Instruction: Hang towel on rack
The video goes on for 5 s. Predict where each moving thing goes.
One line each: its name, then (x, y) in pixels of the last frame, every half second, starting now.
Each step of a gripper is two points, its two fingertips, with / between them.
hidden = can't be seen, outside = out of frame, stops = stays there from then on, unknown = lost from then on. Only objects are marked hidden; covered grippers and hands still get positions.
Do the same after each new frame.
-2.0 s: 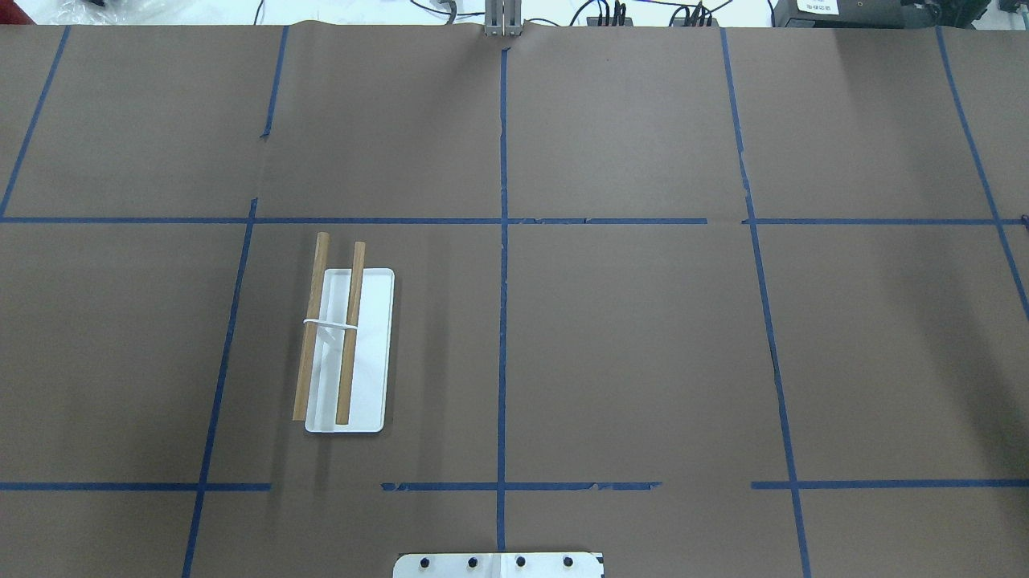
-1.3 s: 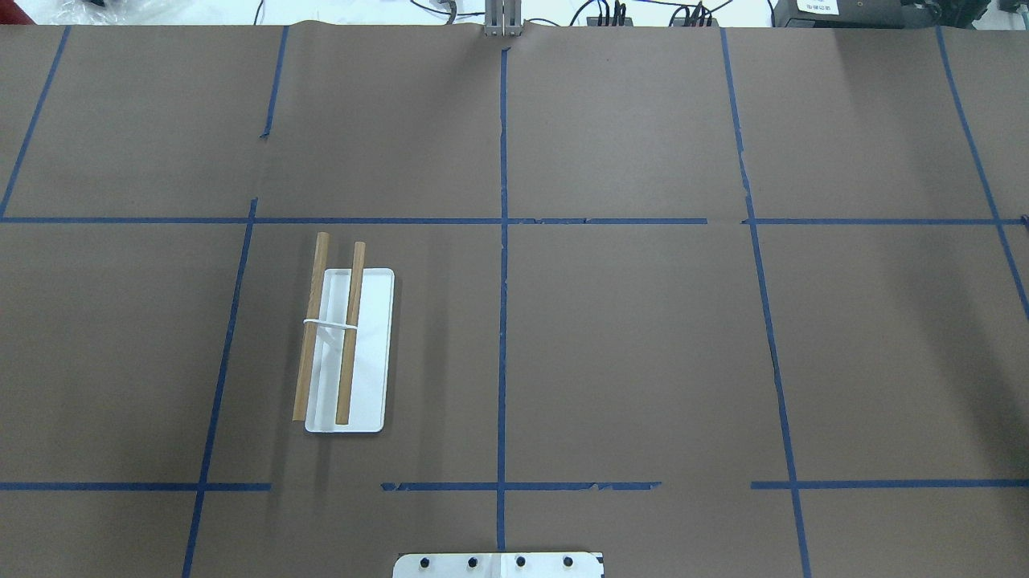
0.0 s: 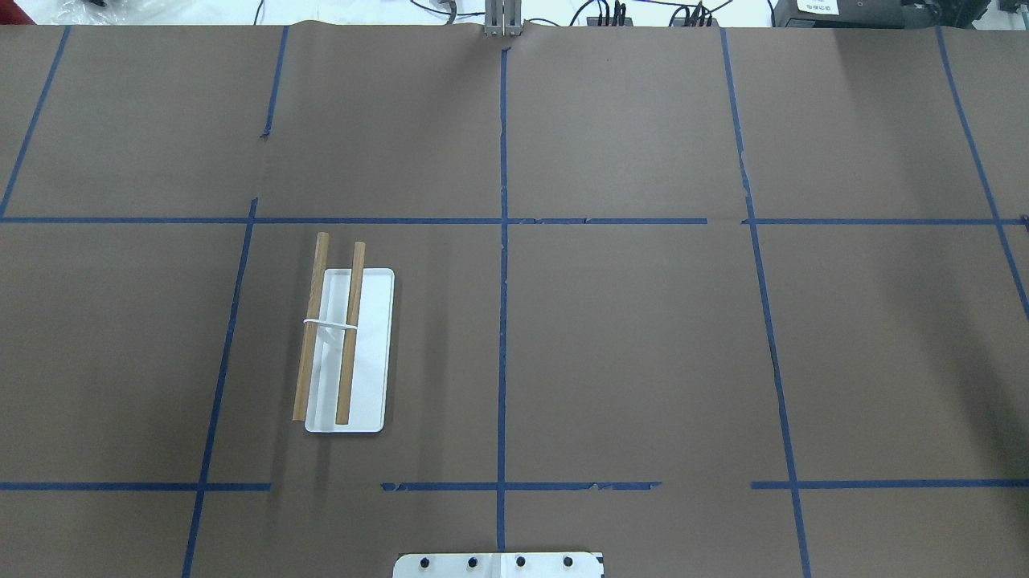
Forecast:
purple towel: hidden hidden hidden hidden hidden (1026, 270) (938, 259) (802, 243) (676, 229) (624, 235) (573, 241)
robot's left gripper: outside outside outside outside outside outside outside outside (113, 209)/(160, 191) (319, 247)/(372, 207) (407, 257)/(457, 203)
robot's right gripper: outside outside outside outside outside outside outside (935, 170)/(936, 170) (704, 183)/(705, 183) (603, 193)/(604, 194) (568, 179)/(570, 180)

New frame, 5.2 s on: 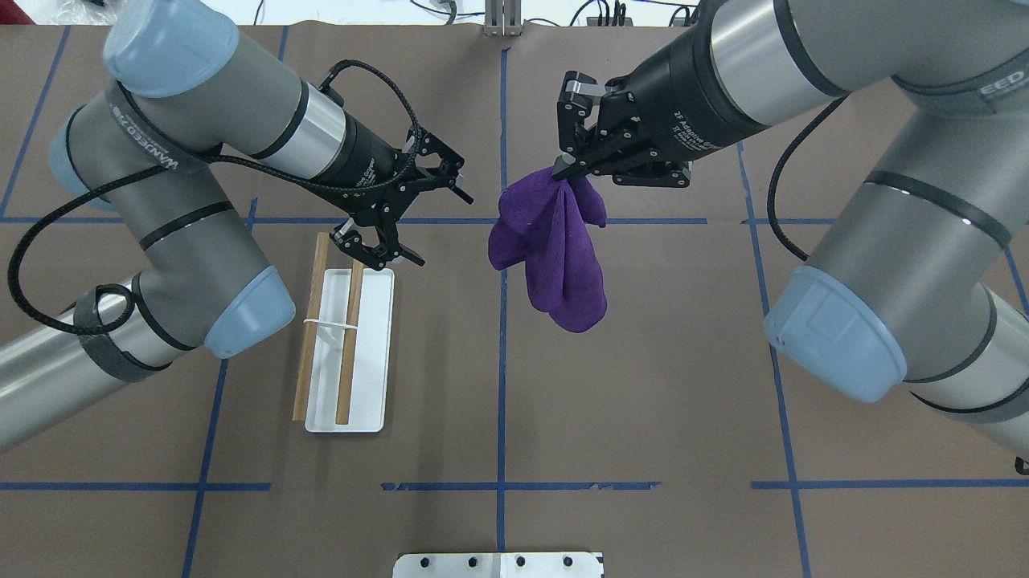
purple towel: (551, 244) (537, 230) (537, 230) (536, 245) (509, 275) (451, 293) (392, 302) (343, 303) (327, 297) (322, 294) (337, 298)
robot's left gripper: (423, 259)/(468, 204) (450, 265)/(486, 213) (466, 270)/(494, 229) (482, 253)/(483, 252) (475, 251)/(476, 250) (432, 256)/(433, 255) (327, 255)/(328, 253) (239, 258)/(240, 257) (215, 260)/(216, 259) (206, 257)/(207, 256) (190, 264)/(221, 242)
robot's right gripper: (560, 173)/(561, 173) (546, 162)/(547, 163) (537, 155)/(539, 156) (536, 153)/(537, 154) (577, 154)/(617, 179) (612, 161)/(680, 204) (618, 164)/(686, 207) (620, 165)/(688, 207) (623, 163)/(690, 205) (628, 162)/(695, 203) (637, 160)/(703, 202)

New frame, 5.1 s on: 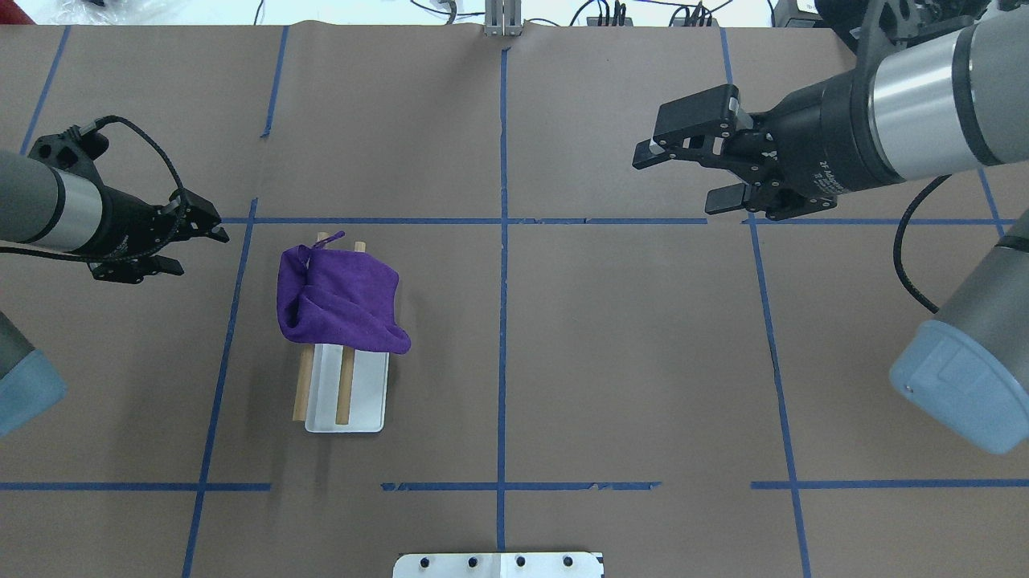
robot's left gripper: (185, 266)/(223, 239) (158, 256)/(218, 237) (61, 207)/(119, 218) outside outside outside outside outside outside outside outside
robot's right gripper: (642, 160)/(708, 202) (724, 194)/(787, 226) (865, 227)/(932, 232) outside outside outside outside outside outside outside outside

